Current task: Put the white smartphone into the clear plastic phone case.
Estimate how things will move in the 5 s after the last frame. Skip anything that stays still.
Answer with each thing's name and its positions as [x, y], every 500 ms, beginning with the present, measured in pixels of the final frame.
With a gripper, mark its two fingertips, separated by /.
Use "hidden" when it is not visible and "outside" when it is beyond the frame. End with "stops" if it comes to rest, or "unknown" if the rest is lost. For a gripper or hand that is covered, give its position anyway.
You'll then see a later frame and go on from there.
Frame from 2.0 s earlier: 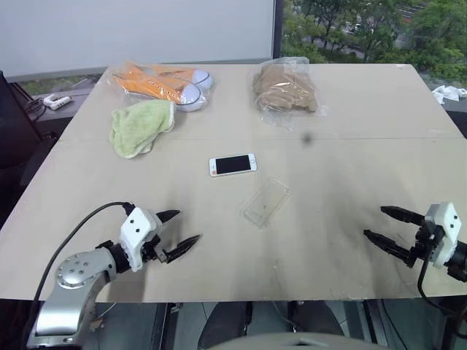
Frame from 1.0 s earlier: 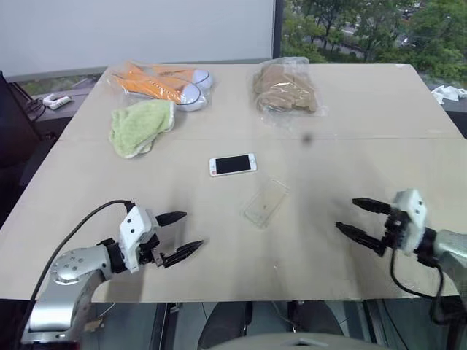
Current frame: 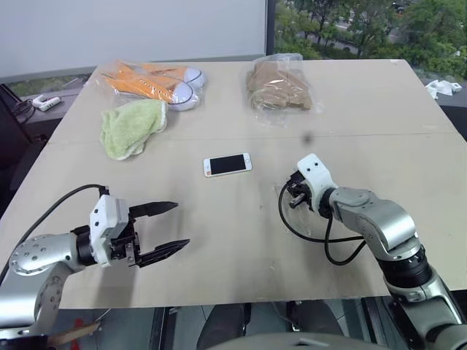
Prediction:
clear plastic phone case: [294, 209] [291, 203] [283, 201] [293, 200] [292, 200] [288, 193] [288, 202] [288, 210] [285, 217] stops
left gripper: [179, 204]/[190, 240] [200, 206]/[207, 245] [209, 221]/[209, 267] [201, 211]/[203, 254] [200, 209]/[201, 249] [199, 207]/[201, 248] [203, 186]/[208, 222] [208, 164]/[214, 196] [212, 143]/[222, 171] [224, 152]/[230, 178] [225, 157]/[231, 177]
right gripper: [287, 190]/[290, 206] [250, 181]/[251, 186] [261, 195]/[263, 200] [258, 168]/[270, 200] [305, 157]/[306, 188] [301, 179]/[301, 182] [304, 180]/[302, 195] [307, 182]/[303, 209] [312, 182]/[304, 219] [325, 181]/[312, 216] [335, 175]/[319, 208]

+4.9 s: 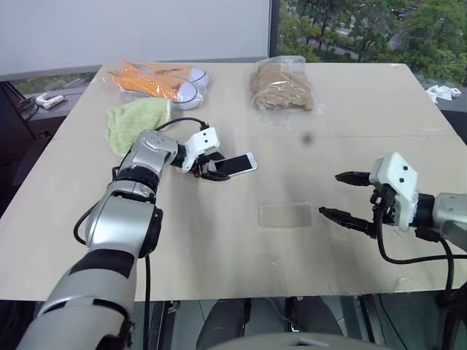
white smartphone: [233, 166] [233, 166] [242, 162] [274, 188] [285, 209] [292, 213] [297, 212] [297, 215] stops
left gripper: [225, 157]/[231, 177] [225, 157]/[231, 178] [235, 153]/[237, 175] [266, 177]/[266, 203] [277, 198]/[278, 225] [284, 201]/[285, 228] [289, 199]/[290, 226] [288, 203]/[289, 229] [288, 198]/[291, 229] [285, 187]/[289, 221] [249, 198]/[251, 233]
right gripper: [335, 176]/[319, 209] [336, 170]/[318, 203] [340, 172]/[322, 204] [351, 183]/[335, 216] [354, 190]/[338, 223] [352, 192]/[337, 226] [349, 193]/[335, 229] [349, 191]/[336, 228] [345, 190]/[331, 226] [330, 190]/[319, 222] [295, 199]/[293, 208]

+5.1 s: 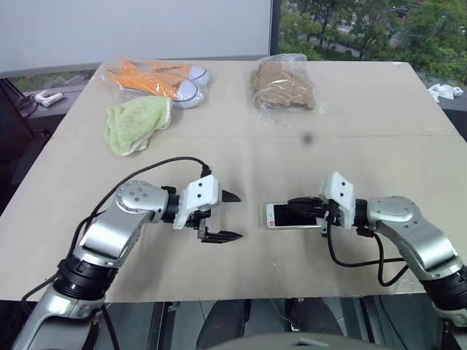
left gripper: [242, 201]/[243, 236] [244, 202]/[247, 232] [243, 207]/[246, 235] [247, 213]/[249, 227] [254, 213]/[255, 221] [261, 213]/[261, 216] stops
right gripper: [287, 201]/[287, 205] [284, 206]/[284, 209] [281, 210]/[281, 213] [281, 211]/[281, 214] [280, 212]/[280, 215] [279, 212]/[279, 215] [307, 211]/[307, 214] [340, 210]/[340, 213] [327, 213]/[327, 216] [320, 214]/[320, 217] [317, 213]/[317, 216]

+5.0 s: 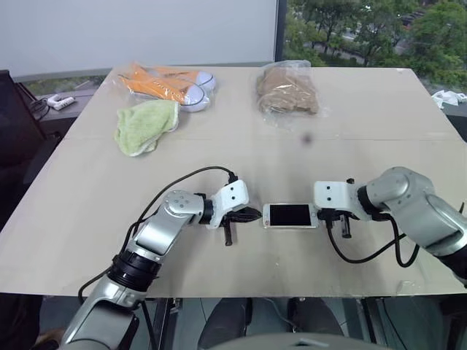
white smartphone: [290, 215] [289, 213] [288, 216] [285, 216] [284, 216] [283, 216] [283, 218] [284, 219] [285, 222] stops
clear plastic phone case: [290, 217] [288, 215] [288, 217] [285, 217] [284, 217] [283, 217] [283, 218] [284, 220] [285, 222] stops
left gripper: [262, 214]/[262, 217] [260, 214]/[260, 217] [255, 200]/[255, 203] [275, 207]/[275, 210] [280, 211]/[280, 213] [279, 211]/[279, 214] stops
right gripper: [317, 213]/[317, 216] [316, 209]/[316, 212] [311, 199]/[311, 202] [304, 198]/[304, 201] [306, 203]/[305, 206] [305, 205]/[304, 208] [304, 209]/[304, 212] [305, 214]/[305, 217] [307, 220]/[307, 223] [298, 254]/[298, 257] [291, 234]/[291, 237]

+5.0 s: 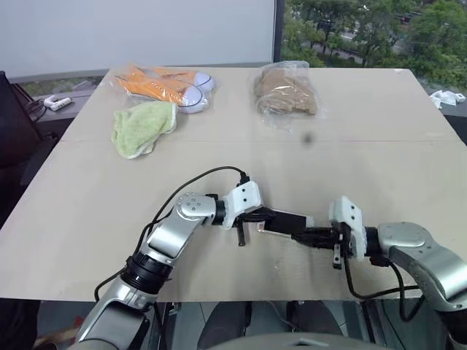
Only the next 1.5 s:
right gripper: [291, 234]/[291, 237] [304, 229]/[304, 232] [306, 229]/[306, 232] [306, 225]/[306, 228]

